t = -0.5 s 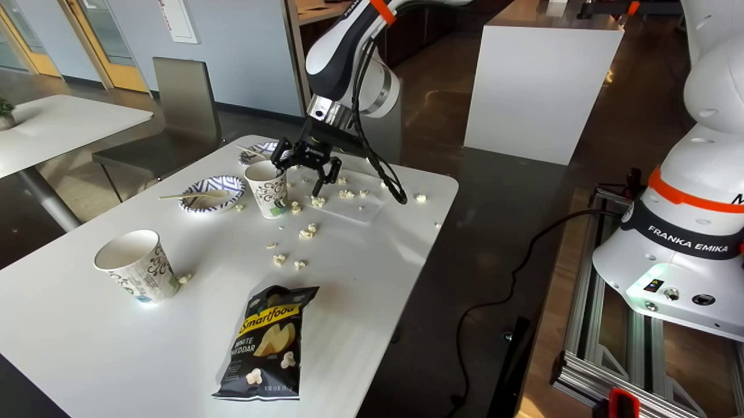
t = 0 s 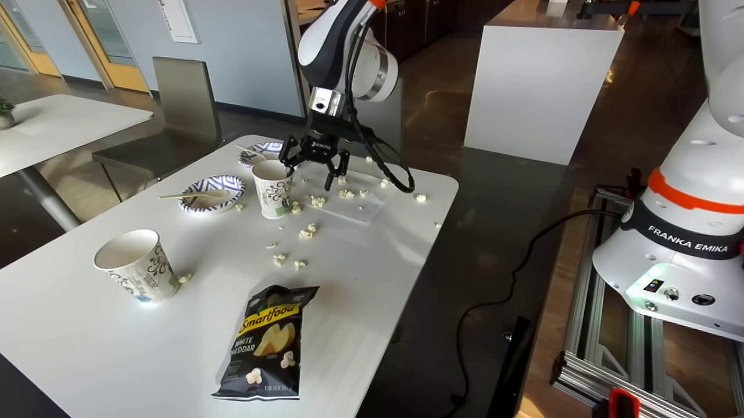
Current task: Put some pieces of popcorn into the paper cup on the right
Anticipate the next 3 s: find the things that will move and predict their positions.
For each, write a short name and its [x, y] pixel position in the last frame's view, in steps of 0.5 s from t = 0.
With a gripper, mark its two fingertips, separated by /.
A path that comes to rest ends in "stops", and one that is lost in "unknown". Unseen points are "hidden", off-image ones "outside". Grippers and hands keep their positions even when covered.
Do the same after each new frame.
gripper: [326, 189]/[290, 184] [328, 183]/[291, 180] [329, 179]/[292, 176] [327, 174]/[289, 171] [323, 179]/[286, 180] [342, 184]/[309, 203] [359, 133]/[332, 163]

